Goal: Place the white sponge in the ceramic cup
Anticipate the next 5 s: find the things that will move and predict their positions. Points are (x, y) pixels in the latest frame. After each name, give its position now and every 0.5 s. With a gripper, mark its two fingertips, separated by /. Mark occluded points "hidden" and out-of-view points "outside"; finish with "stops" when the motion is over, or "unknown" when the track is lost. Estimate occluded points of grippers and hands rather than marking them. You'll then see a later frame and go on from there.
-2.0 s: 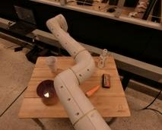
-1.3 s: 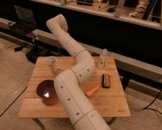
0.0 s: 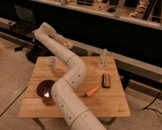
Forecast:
white sponge: (69, 45) (69, 45) (69, 45) (69, 45) (69, 45) (69, 45) (69, 45) (69, 45) (69, 45) (69, 44) (70, 40)
robot's right gripper: (68, 48)/(68, 47) (68, 48)/(68, 47) (68, 48)/(68, 47) (68, 48)/(68, 47) (68, 48)/(68, 47) (68, 48)/(68, 47) (68, 48)/(68, 47) (68, 48)/(68, 47) (68, 48)/(68, 47) (68, 48)/(68, 47) (67, 42)/(68, 41)

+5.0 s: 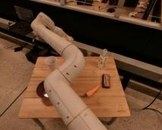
white sponge: (70, 40) hidden hidden hidden hidden hidden hidden hidden hidden hidden (50, 47)
robot's right gripper: (67, 42)/(68, 41) (67, 35)/(68, 34) (67, 35)/(67, 34) (65, 43)/(65, 42) (62, 42)/(62, 41) (61, 42)/(61, 41) (61, 42)/(61, 41) (60, 42)/(61, 41) (60, 44)/(60, 43) (54, 48)/(54, 47) (56, 50)/(56, 49)

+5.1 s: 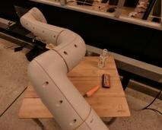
white sponge: (50, 47) hidden hidden hidden hidden (56, 52) (55, 54) (54, 54) (54, 54) (55, 56) (57, 60)
robot's right gripper: (56, 51)/(57, 50) (55, 56)/(55, 55) (54, 55)/(54, 54) (55, 54)/(54, 53) (55, 56)/(55, 56) (55, 57)/(55, 57) (53, 58)/(53, 58) (53, 59)/(53, 58) (54, 61)/(52, 56) (55, 64)/(50, 53) (55, 64)/(50, 53)

